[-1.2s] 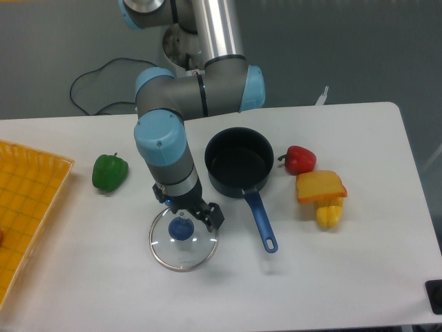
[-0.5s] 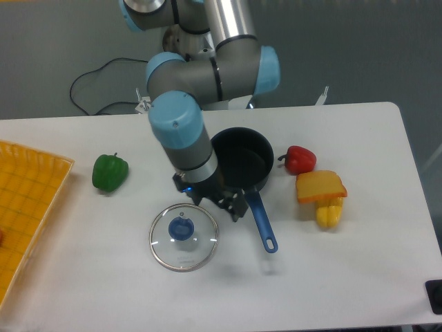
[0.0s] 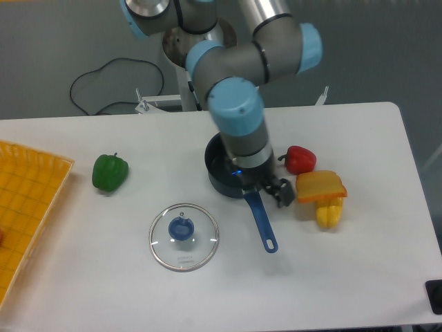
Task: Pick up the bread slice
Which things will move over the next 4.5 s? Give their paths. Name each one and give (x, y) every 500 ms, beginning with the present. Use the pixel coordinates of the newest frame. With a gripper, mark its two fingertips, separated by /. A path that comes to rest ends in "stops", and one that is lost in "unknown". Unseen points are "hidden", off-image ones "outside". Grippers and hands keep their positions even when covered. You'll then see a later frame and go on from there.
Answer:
orange bread slice: (320, 186) (320, 186) (320, 186) (320, 186) (320, 186) (320, 189) (315, 179) (306, 159) (291, 139) (285, 134)
gripper: (280, 203)/(249, 180) (341, 192)/(311, 166) (360, 210)/(338, 179) (343, 213)/(324, 182) (338, 210)/(319, 180) (328, 198)/(322, 190) (324, 190)/(322, 187) (316, 160)/(314, 157) (298, 133)/(296, 130) (295, 133)/(292, 130)

